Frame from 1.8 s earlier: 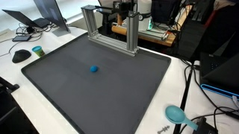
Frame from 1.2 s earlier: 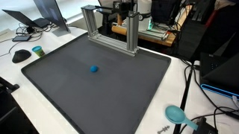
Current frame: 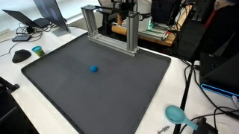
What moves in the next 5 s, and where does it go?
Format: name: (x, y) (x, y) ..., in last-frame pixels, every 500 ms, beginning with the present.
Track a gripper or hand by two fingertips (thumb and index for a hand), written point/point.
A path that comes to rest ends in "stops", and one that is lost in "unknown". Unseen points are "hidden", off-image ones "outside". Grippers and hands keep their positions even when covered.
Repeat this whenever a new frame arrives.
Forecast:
gripper: (113, 2)/(126, 2) (112, 1)/(126, 3) (110, 1)/(123, 3) (110, 4)/(123, 6) (111, 6)/(123, 8) (112, 6)/(124, 8) (115, 8)/(122, 9) (115, 8)/(122, 9) (115, 7)/(123, 9) (115, 5)/(126, 6) (115, 3)/(128, 4)

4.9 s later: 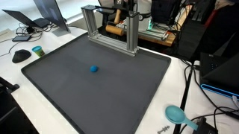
gripper: (115, 3)/(128, 4) (115, 4)/(128, 5) (115, 4)/(128, 5) (115, 3)/(128, 4) (112, 3)/(124, 6) (110, 5)/(122, 8) (111, 5)/(124, 8) (112, 4)/(125, 7) (112, 5)/(125, 7) (112, 5)/(125, 7) (114, 7)/(122, 8)

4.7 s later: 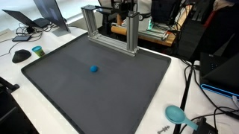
wooden roller: (120, 20) (120, 20) (77, 21) (90, 21) (120, 20) (118, 21) (113, 25) (104, 33) (97, 38) (91, 43) (92, 49)
blue play dough: (94, 69) (94, 69) (50, 70) (63, 70) (94, 69) stops
gripper: (113, 5)/(124, 7) (115, 7)/(122, 8) (114, 7)/(122, 8) (115, 9)/(122, 10) (116, 9)/(122, 10) (114, 7)/(121, 8) (111, 11)/(119, 12) (93, 20)/(100, 21) (93, 22)/(101, 24) (86, 30)/(93, 31) (88, 38)/(94, 40)

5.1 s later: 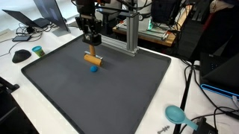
wooden roller: (92, 50) (92, 52) (91, 54) (90, 55) (90, 56) stops
human hand: outside outside outside outside (229, 6)/(227, 13) (230, 7)/(226, 14) (230, 9)/(226, 17) (231, 12)/(227, 20) (232, 13)/(228, 21) (232, 15)/(228, 23) (231, 15)/(227, 23)
gripper: (88, 39)/(94, 41) (87, 42)/(94, 44) (87, 44)/(93, 46) (86, 45)/(92, 47) (86, 45)/(91, 47) (86, 45)/(92, 48) (86, 46)/(92, 48) (86, 46)/(92, 48) stops

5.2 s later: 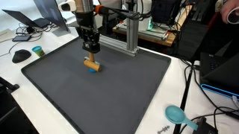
wooden roller: (91, 57) (92, 56) (94, 55) (97, 54) (103, 49) (102, 41) (98, 42) (93, 43) (90, 50) (89, 55) (88, 56)
human hand: (231, 16)/(226, 23) (230, 16)/(226, 23) (230, 15)/(226, 23) (231, 14)/(227, 21) outside outside outside outside outside (234, 2)/(229, 6) (236, 5)/(231, 9)
gripper: (88, 47)/(94, 49) (88, 47)/(94, 49) (89, 46)/(95, 48) (92, 45)/(98, 47) (97, 41)/(103, 43) (96, 32)/(104, 32) (87, 30)/(97, 30) (87, 34)/(96, 33) (83, 42)/(92, 41) (82, 48)/(90, 46) (82, 49)/(90, 48)

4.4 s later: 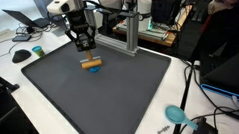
wooden roller: (89, 55) (88, 56) (88, 56) (89, 57) (89, 57) (89, 57) (90, 58) (90, 58) (91, 59) (93, 60) (98, 64)
human hand: (234, 2)/(229, 5) (235, 4)/(231, 8) (236, 6)/(231, 11) (236, 6)/(232, 11) outside outside outside outside outside outside outside
gripper: (82, 47)/(90, 45) (82, 49)/(90, 47) (82, 50)/(90, 48) (82, 50)/(90, 48) (83, 51)/(91, 48) (83, 51)/(91, 49) (83, 51)/(91, 49) (84, 52)/(92, 49) (85, 52)/(93, 50) (87, 53)/(94, 50) (91, 58)/(99, 54)

